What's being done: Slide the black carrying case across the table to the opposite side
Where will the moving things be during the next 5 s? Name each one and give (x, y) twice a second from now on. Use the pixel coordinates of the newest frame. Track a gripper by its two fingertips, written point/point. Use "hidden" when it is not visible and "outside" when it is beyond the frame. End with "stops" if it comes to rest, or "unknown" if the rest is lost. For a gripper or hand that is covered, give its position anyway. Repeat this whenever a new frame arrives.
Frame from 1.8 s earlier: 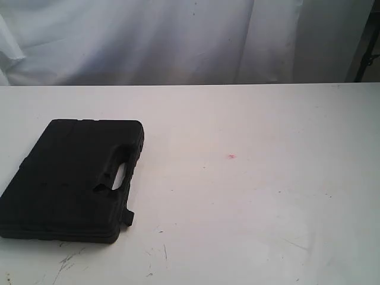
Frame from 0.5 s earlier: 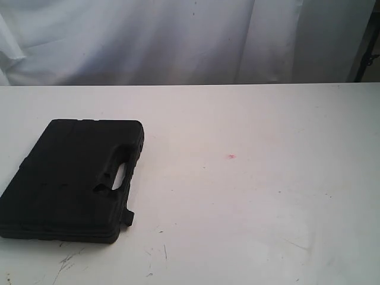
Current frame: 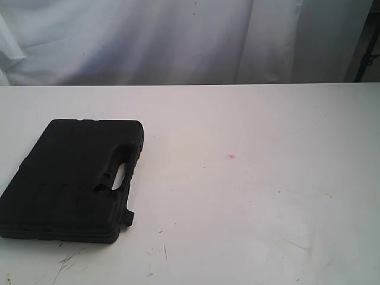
robot's left gripper: outside outside outside outside (87, 127)/(87, 127) (112, 164)/(116, 164) (133, 158)/(144, 158) (129, 156)/(158, 155) (120, 167)/(148, 169) (124, 176)/(152, 176) (130, 179)/(148, 179)

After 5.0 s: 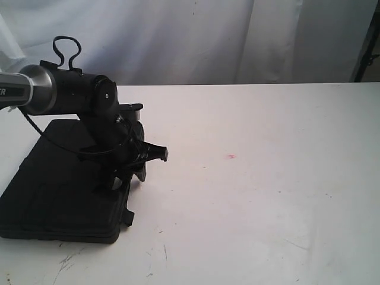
black carrying case: (73, 180) (80, 181) (98, 180) (126, 178) (147, 180) (165, 181) (174, 181) (183, 182) (181, 180) (178, 179) (178, 179)
robot's left gripper: (130, 179)/(148, 179) (136, 180)/(144, 179) (158, 181)/(166, 180) (183, 171)/(190, 169) (207, 177)/(214, 176) (223, 179)/(231, 177) (236, 179)/(244, 177) (238, 177)/(249, 174) (231, 173)/(262, 165) (227, 157)/(259, 152) (223, 83)/(223, 83)

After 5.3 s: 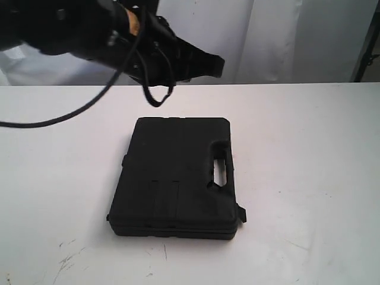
robot's left gripper: (194, 78)/(194, 78) (116, 97)/(116, 97) (53, 81)/(53, 81) outside outside outside outside stops

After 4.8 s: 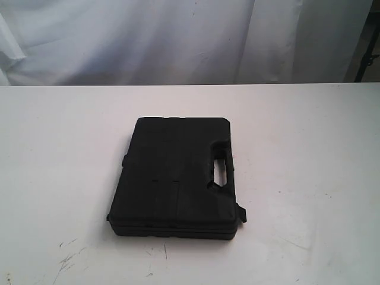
robot's right gripper: outside outside outside outside outside (347, 178)/(347, 178) (349, 130)/(349, 130) (307, 117)/(307, 117) (247, 143)/(248, 143) (217, 148)/(241, 152) (222, 174)/(237, 176)

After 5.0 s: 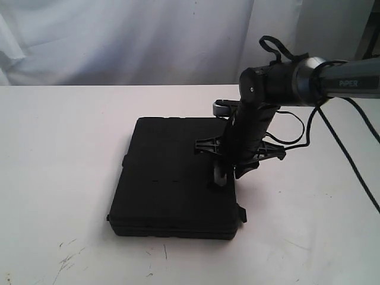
black carrying case: (178, 179) (200, 180) (234, 176) (273, 174) (288, 174) stops
robot's right gripper: (222, 174)/(237, 176) (236, 178)/(244, 178) (279, 171)/(287, 171) (318, 176)/(328, 176) (333, 168)/(342, 167) (334, 167)/(343, 167) (322, 163)/(352, 163) (319, 129)/(350, 132) (341, 121)/(341, 121) (350, 108)/(350, 108) (372, 99)/(372, 99)

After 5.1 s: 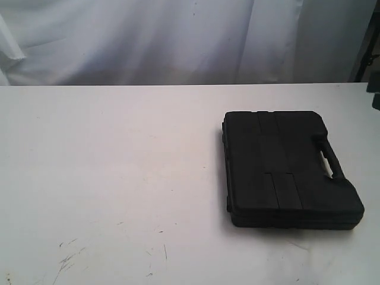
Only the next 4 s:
robot's right gripper: (376, 99)/(376, 99) outside outside outside outside outside stops

